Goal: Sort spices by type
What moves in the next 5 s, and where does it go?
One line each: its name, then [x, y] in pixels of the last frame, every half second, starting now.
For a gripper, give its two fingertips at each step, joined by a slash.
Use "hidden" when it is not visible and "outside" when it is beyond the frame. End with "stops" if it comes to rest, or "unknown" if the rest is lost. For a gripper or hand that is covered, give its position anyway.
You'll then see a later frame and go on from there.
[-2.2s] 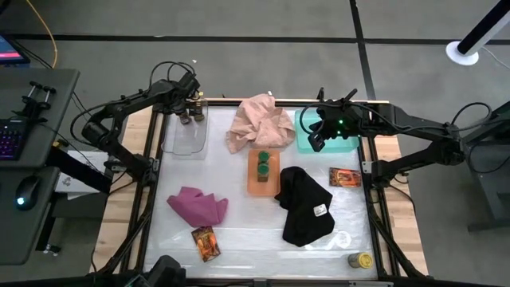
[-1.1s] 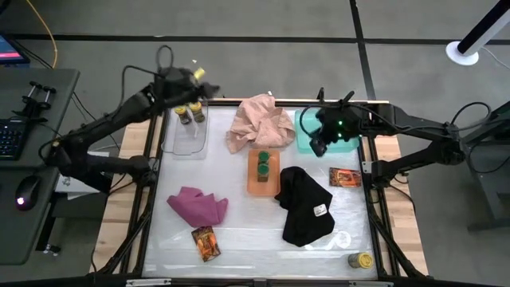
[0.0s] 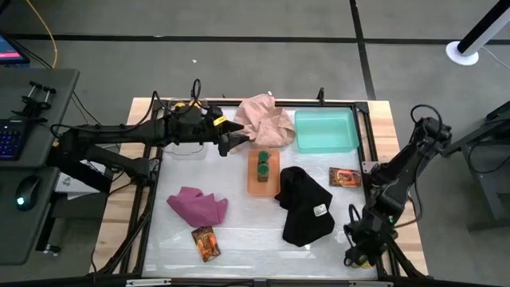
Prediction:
yellow-lidded spice jar: [360, 261] [360, 259] [360, 254] [360, 252] [360, 253] [360, 253] hidden hidden [277, 171] [263, 159] [259, 158]
robot's left gripper: [245, 127]/[250, 137] [245, 127]/[249, 138] [244, 130]/[249, 141] [244, 128]/[249, 138] [243, 127]/[248, 138] [243, 128]/[248, 137] [244, 128]/[249, 138] [240, 114]/[243, 133] [255, 142]/[253, 161] [258, 139]/[260, 159] [259, 151]/[259, 169]
robot's right gripper: [373, 265]/[373, 265] [367, 264]/[367, 264] [341, 254]/[341, 254] [343, 245]/[343, 245] [357, 255]/[364, 242] [361, 256]/[368, 238] [365, 257]/[369, 243] [323, 226]/[325, 215] [272, 177]/[275, 167] [261, 169]/[264, 159] [255, 167]/[257, 157]

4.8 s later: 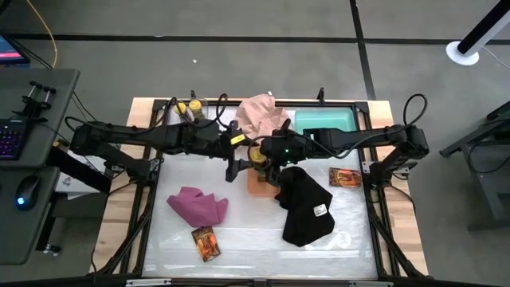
yellow-lidded spice jar: [259, 158] [259, 158] [259, 157] [214, 121] [181, 120] [185, 120] [188, 120] [192, 116] stops
robot's left gripper: [260, 146]/[260, 164] [260, 146]/[261, 165] [260, 149]/[261, 160] [214, 113]/[221, 121] [175, 117]/[184, 117] [183, 115]/[191, 115] [183, 116]/[195, 116] [188, 118]/[202, 118] [178, 105]/[192, 105] [188, 111]/[188, 111] [188, 114]/[188, 114]
robot's right gripper: [256, 168]/[258, 157] [254, 166]/[256, 156] [251, 168]/[254, 153] [270, 147]/[280, 129] [273, 140]/[284, 123] stops

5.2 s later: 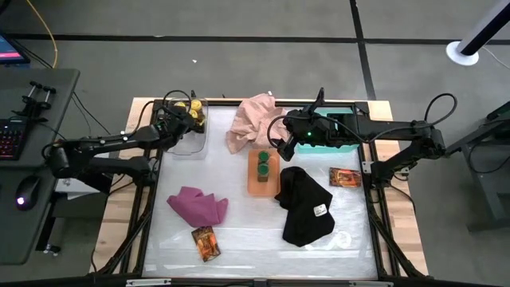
orange spice packet: [206, 243] [206, 243] [206, 243] [206, 243] [206, 243] [206, 243] [206, 243] [211, 236] [228, 199] [245, 162] [259, 153]
magenta cloth: [198, 207] [198, 207] [198, 207] [198, 207] [198, 207] [198, 207] [198, 207] [198, 206] [200, 199] [202, 191] [202, 191]
robot's left gripper: [189, 116]/[189, 116] [190, 114]/[190, 114] [186, 103]/[186, 103] [225, 136]/[225, 136] [200, 229]/[199, 229] [201, 238]/[194, 249] [208, 237]/[197, 251] [208, 235]/[200, 246] [207, 223]/[207, 224] [243, 157]/[243, 157] [261, 148]/[261, 148]
robot's right gripper: [272, 139]/[284, 122] [273, 139]/[284, 122] [273, 139]/[284, 122] [274, 136]/[287, 120] [277, 135]/[289, 119] [278, 136]/[289, 119] [279, 137]/[289, 120] [279, 138]/[290, 120] [288, 149]/[296, 132] [280, 158]/[287, 150] [270, 150]/[277, 150]

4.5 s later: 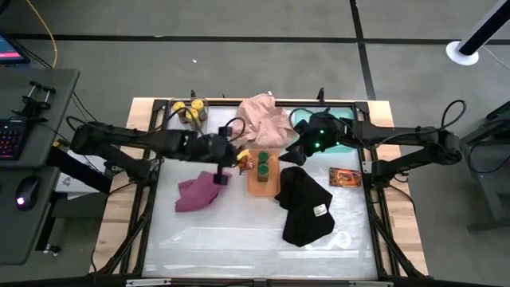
orange spice packet: [245, 162] [259, 153] [265, 155] [275, 147] [303, 135] [315, 130] [308, 128] [304, 128] [306, 130] stops
robot's left gripper: [243, 157]/[243, 157] [261, 148]/[261, 148] [265, 151]/[265, 151] [266, 144]/[265, 146] [233, 151]/[234, 154] [230, 150]/[230, 150] [223, 152]/[223, 152] [221, 154]/[221, 154] stops
robot's right gripper: [280, 158]/[287, 150] [270, 150]/[277, 150] [265, 152]/[271, 152] [270, 149]/[270, 149] [315, 131]/[315, 131] [309, 125]/[309, 125] [303, 125]/[304, 125] [303, 124]/[306, 124] [315, 121]/[321, 119] [330, 142]/[332, 141] [344, 163]/[350, 156]

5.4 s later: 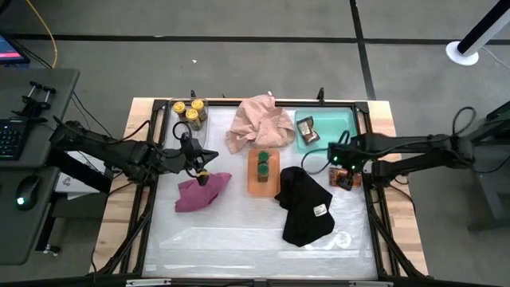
orange spice packet: [345, 177] [345, 177] [346, 177] [345, 173] [336, 149] [326, 128] [318, 128] stops
robot's left gripper: [218, 153]/[218, 153] [218, 153]/[218, 153] [218, 153]/[218, 153] [218, 153]/[218, 153] [218, 153]/[218, 153] [219, 157]/[219, 157] [220, 155]/[220, 155] [228, 128]/[228, 128] [207, 141]/[207, 141] [204, 147]/[204, 147] [205, 148]/[205, 148]
robot's right gripper: [341, 181]/[347, 167] [335, 181]/[346, 169] [338, 186]/[346, 172] [343, 182]/[343, 181] [317, 139]/[318, 139] [321, 123]/[323, 124] [316, 116]/[327, 120] [321, 108]/[328, 108] [322, 121]/[322, 121] [325, 132]/[325, 132] [317, 153]/[317, 153]

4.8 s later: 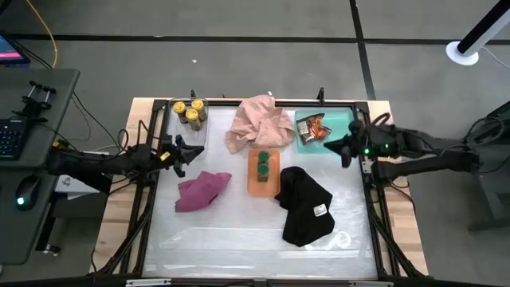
robot's left gripper: [204, 148]/[204, 148] [205, 148]/[205, 148] [205, 148]/[205, 148] [205, 148]/[205, 148] [205, 148]/[205, 148] [205, 148]/[205, 148] [200, 147]/[200, 147] [195, 144]/[195, 144] [196, 145]/[196, 145] [198, 152]/[198, 152] [201, 164]/[201, 164]
robot's right gripper: [325, 143]/[325, 143] [320, 156]/[320, 156] [311, 167]/[311, 167] [311, 175]/[311, 175] [313, 171]/[313, 171] [313, 170]/[313, 170] [320, 161]/[320, 161] stops

